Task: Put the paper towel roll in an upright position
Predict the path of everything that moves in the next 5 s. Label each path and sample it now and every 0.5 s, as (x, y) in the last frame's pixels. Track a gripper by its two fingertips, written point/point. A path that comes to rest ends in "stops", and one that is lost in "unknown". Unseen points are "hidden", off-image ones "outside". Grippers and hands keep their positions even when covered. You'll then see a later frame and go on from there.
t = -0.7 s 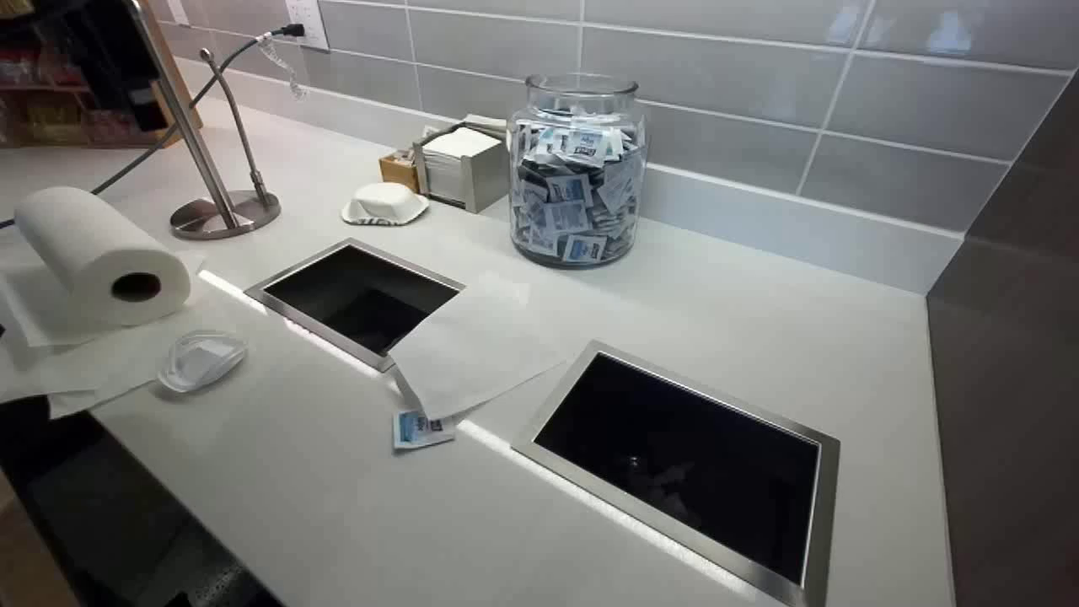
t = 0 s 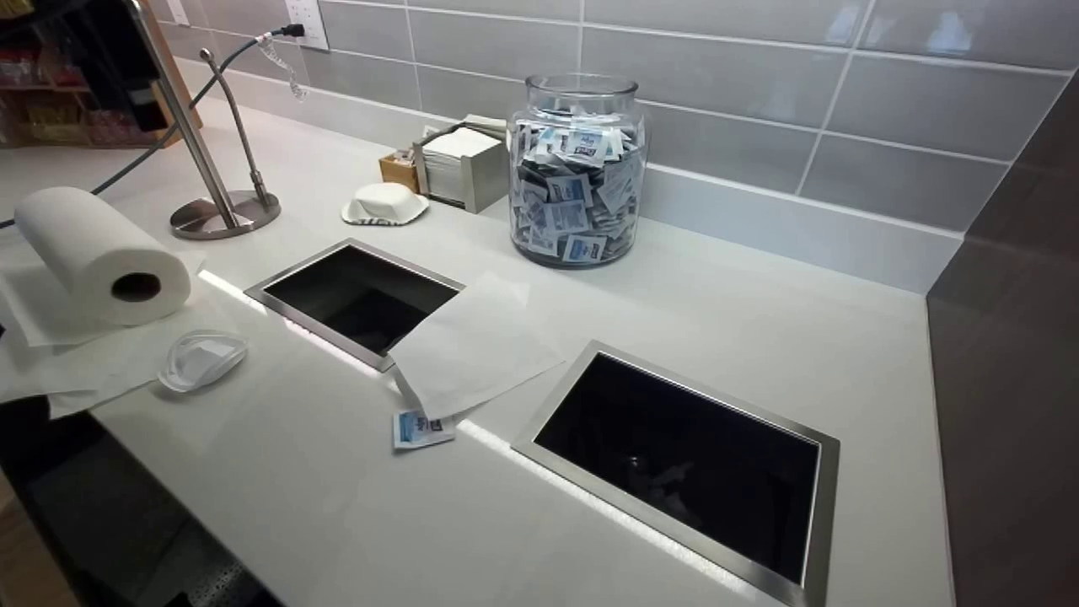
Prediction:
gripper: (156, 129)/(118, 110) (156, 129)/(118, 110) (156, 129)/(118, 110) (156, 129)/(118, 110) (112, 191)/(78, 151) (62, 259)/(24, 195) (82, 252)/(41, 181) (88, 282)/(46, 215) (98, 281)/(57, 215) (143, 287)/(101, 225) (136, 288)/(96, 226)

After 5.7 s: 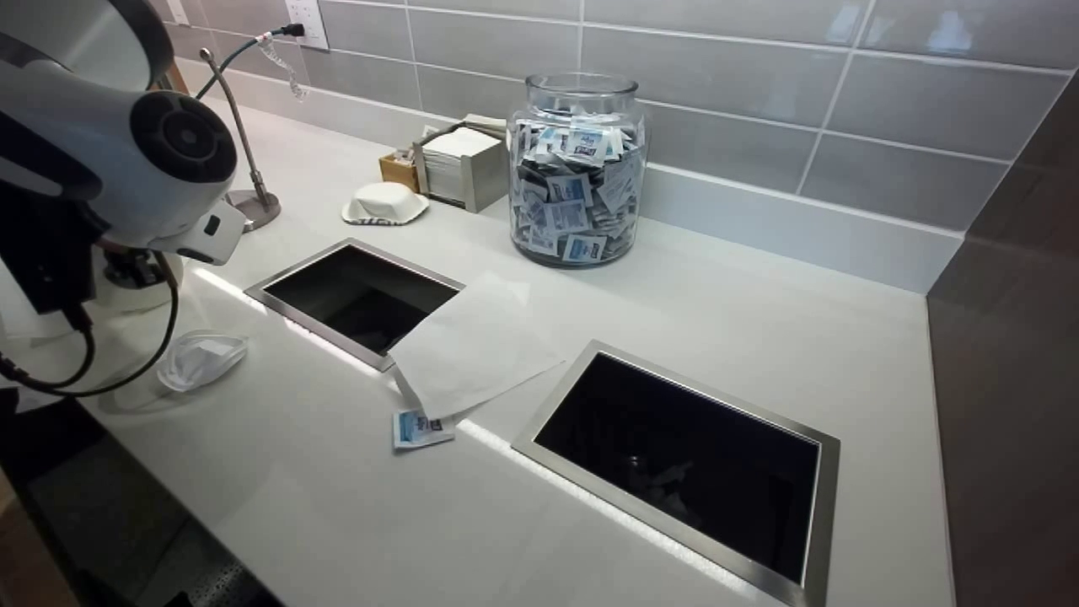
white paper towel roll: (94, 246) (96, 225) (97, 203) (103, 183) (120, 166) (132, 157) (118, 175) (107, 189) (105, 195) (103, 201) (101, 204)
gripper: (112, 272)/(87, 231) (113, 255)/(101, 236) (103, 185)/(90, 170) (80, 133)/(64, 119) (60, 93)/(42, 86) (46, 51)/(29, 53) outside outside outside outside outside

